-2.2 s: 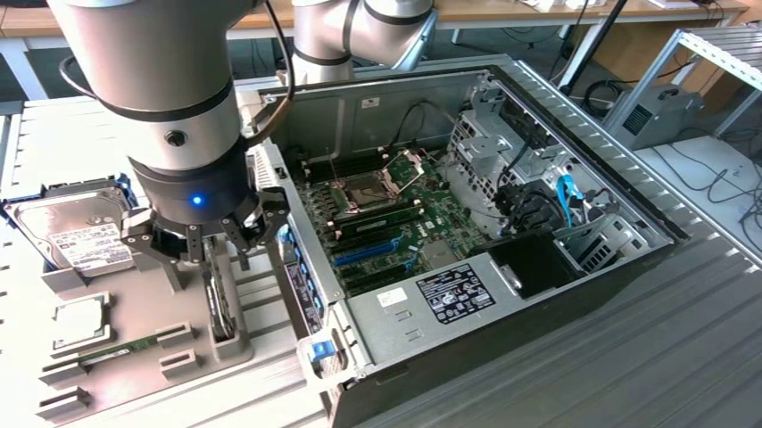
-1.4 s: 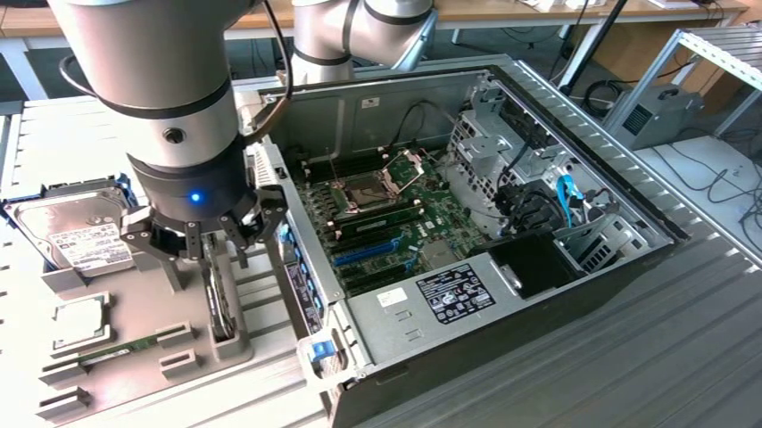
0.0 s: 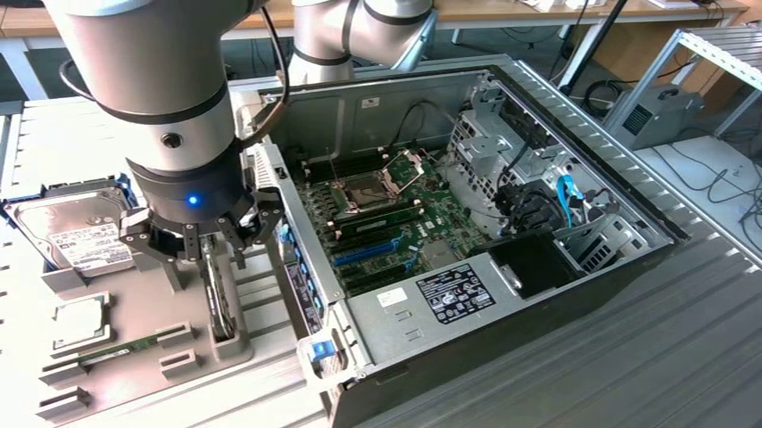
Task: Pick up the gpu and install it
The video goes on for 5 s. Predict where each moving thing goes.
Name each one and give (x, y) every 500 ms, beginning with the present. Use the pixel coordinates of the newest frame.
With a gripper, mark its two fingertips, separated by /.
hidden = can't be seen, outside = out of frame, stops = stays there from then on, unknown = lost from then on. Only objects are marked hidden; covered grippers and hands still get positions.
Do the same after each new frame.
gripper: (241, 263)/(209, 270) (241, 264)/(209, 271) (238, 264)/(207, 271) (234, 264)/(203, 271) (231, 264)/(200, 271) (228, 263)/(198, 270) (225, 264)/(195, 271) stops

